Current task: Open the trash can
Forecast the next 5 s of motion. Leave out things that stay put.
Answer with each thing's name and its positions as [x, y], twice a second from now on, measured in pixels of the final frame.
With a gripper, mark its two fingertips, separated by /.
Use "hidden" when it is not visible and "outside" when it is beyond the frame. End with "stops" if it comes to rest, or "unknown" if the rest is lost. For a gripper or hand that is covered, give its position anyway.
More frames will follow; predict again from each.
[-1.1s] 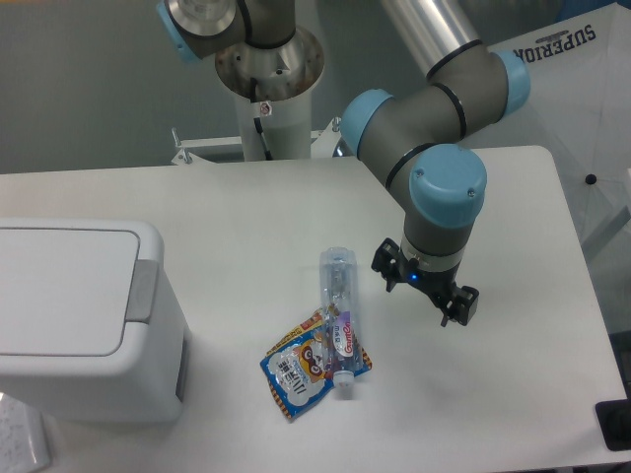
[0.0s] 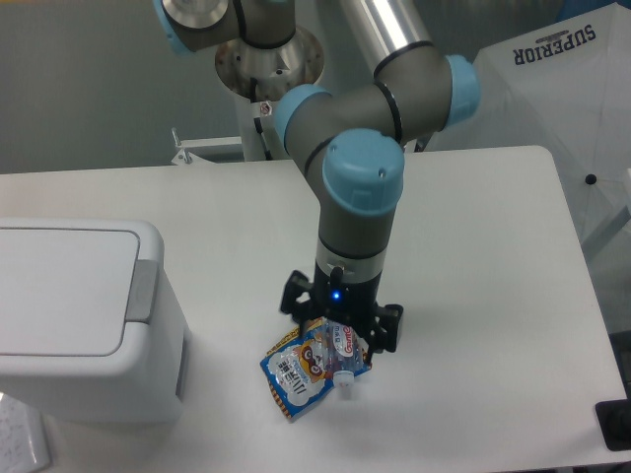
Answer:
gripper: [366, 360]/[304, 338] [301, 355]/[229, 332] [211, 318]/[136, 291] [207, 312]/[131, 286] [212, 317]/[136, 291] [218, 321]/[144, 296] [220, 323]/[146, 299] [221, 324]/[147, 300] [220, 326]/[147, 301] [220, 325]/[145, 300] [269, 334]/[188, 310]

